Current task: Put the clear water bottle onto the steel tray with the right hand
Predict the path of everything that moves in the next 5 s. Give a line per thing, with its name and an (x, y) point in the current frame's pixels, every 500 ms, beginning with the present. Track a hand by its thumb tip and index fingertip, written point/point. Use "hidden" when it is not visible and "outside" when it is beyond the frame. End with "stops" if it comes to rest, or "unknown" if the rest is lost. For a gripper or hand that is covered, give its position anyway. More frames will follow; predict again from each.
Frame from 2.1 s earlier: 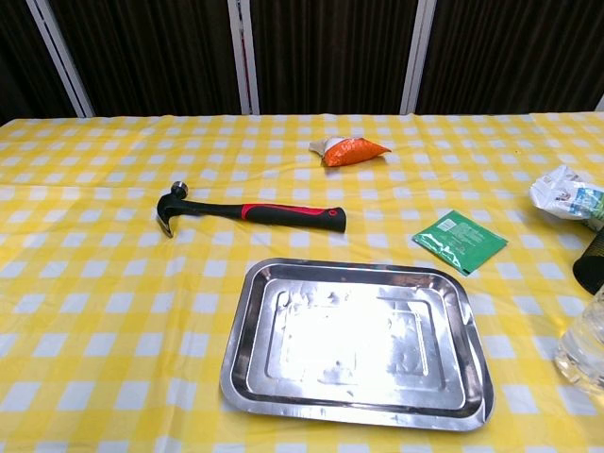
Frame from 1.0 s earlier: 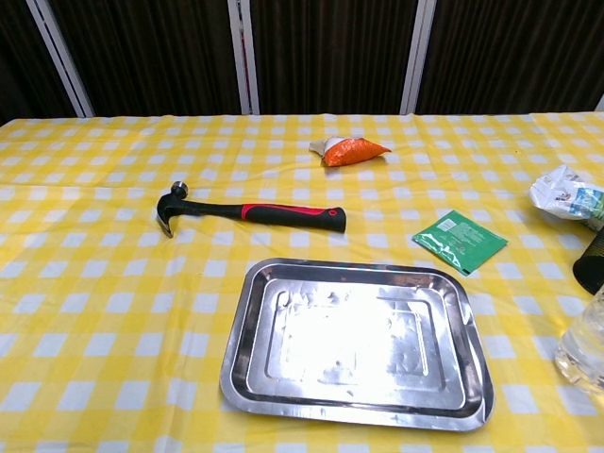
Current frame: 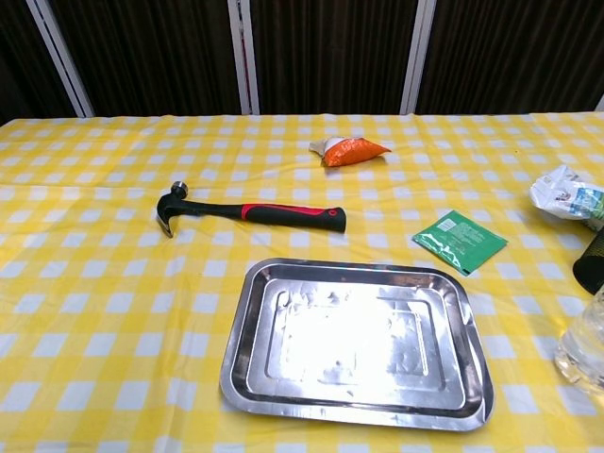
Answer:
clear water bottle: (587, 342) (587, 342) (587, 342) (587, 343) (588, 345) (578, 302) (530, 248) (487, 203) (512, 127) (538, 113) (533, 176)
right robot hand: outside outside outside (602, 345)/(583, 280) (602, 340)/(591, 292) (582, 306)/(563, 264) (498, 283)/(479, 245) (437, 247)/(423, 214) (472, 147)/(452, 121) (510, 112)/(483, 95) (490, 220)/(465, 196)

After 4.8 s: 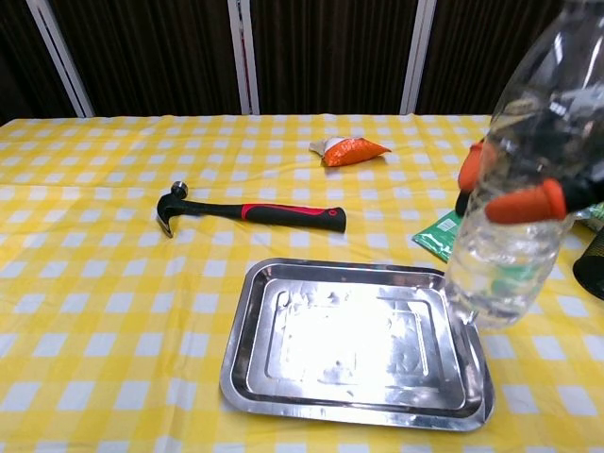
clear water bottle: (530, 170) (536, 184) (587, 106) (574, 206) (521, 199) (576, 253) (592, 276) (472, 221) (498, 200) (587, 271) (560, 274)
right robot hand: (488, 210)/(463, 189) (493, 233)/(466, 206) (602, 24)/(602, 19) (587, 181)/(542, 163) (492, 228)/(457, 198) (577, 201)/(571, 183) (602, 203)/(602, 187) (435, 244)/(425, 215) (456, 242)/(435, 209) (602, 210)/(599, 191) (574, 245)/(551, 221)

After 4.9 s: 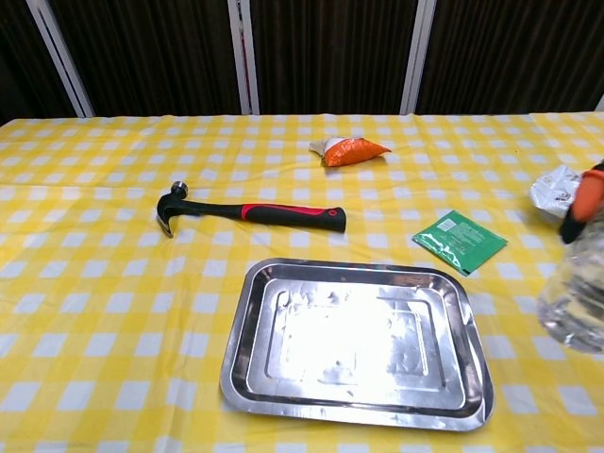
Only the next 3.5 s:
clear water bottle: (581, 281) (477, 243) (409, 227) (418, 254) (418, 275) (403, 287) (395, 291) (395, 292)
right robot hand: (602, 241)/(579, 218) (454, 261)/(439, 232) (361, 277)/(353, 244) (370, 304)/(361, 268) (371, 324)/(363, 286) (373, 353)/(351, 288) (424, 377)/(380, 281) (545, 328)/(499, 243)

